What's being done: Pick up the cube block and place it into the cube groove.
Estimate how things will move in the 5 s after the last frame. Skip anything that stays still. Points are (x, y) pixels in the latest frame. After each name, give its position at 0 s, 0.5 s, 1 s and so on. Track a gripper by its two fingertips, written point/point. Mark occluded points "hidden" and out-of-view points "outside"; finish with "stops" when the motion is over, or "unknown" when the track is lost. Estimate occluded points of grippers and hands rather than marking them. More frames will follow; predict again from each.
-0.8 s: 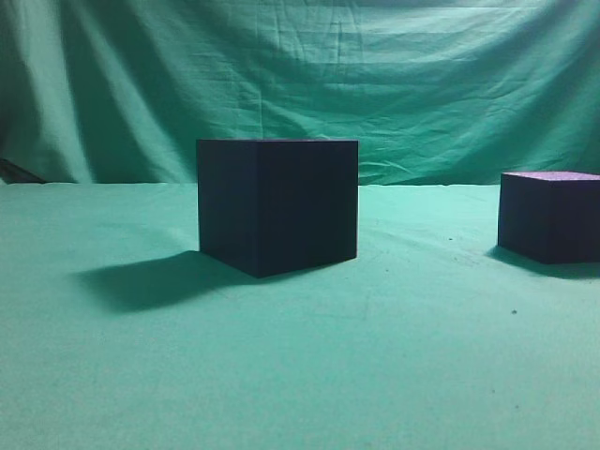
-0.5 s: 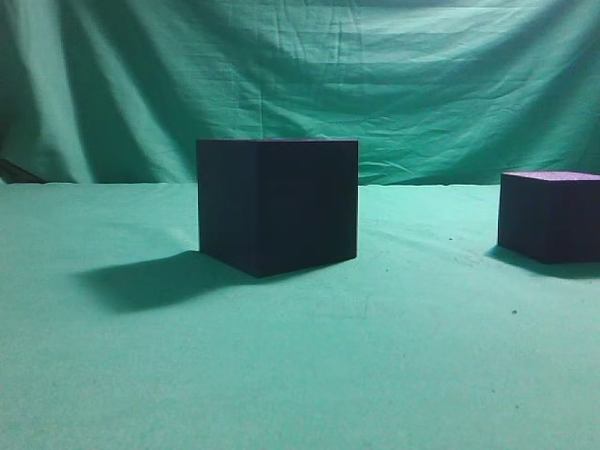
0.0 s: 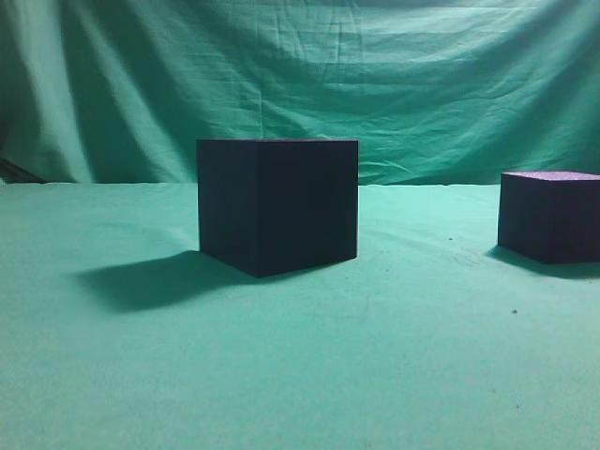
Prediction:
small purple cube: (553, 216) (553, 216) (553, 216) (553, 216) (553, 216) (553, 216) (529, 186) (455, 95) (346, 51) (278, 74) (286, 102)
dark robot gripper: outside outside outside outside outside outside (477, 159)/(572, 150) (417, 88)/(495, 83) (313, 48)/(385, 48) (245, 70)/(316, 70) (253, 103)/(323, 99)

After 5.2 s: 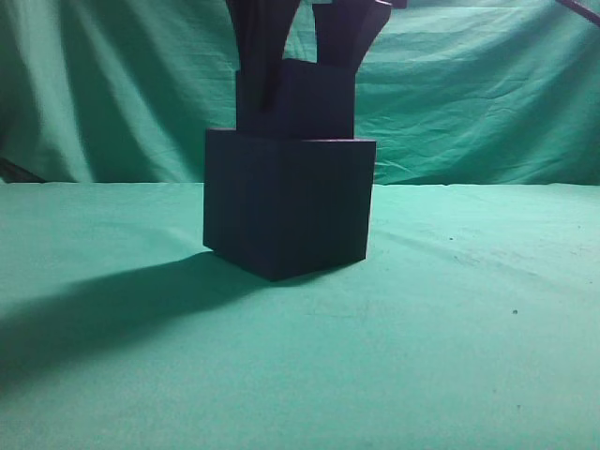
small purple cube: (294, 107) (291, 107) (294, 122) (292, 138) hidden hidden hidden hidden hidden hidden hidden
dark robot gripper: (262, 111)/(331, 106) (259, 111)/(328, 105) (261, 127)/(330, 120) (243, 109)/(325, 107) (224, 68)/(323, 73) outside outside outside outside outside outside

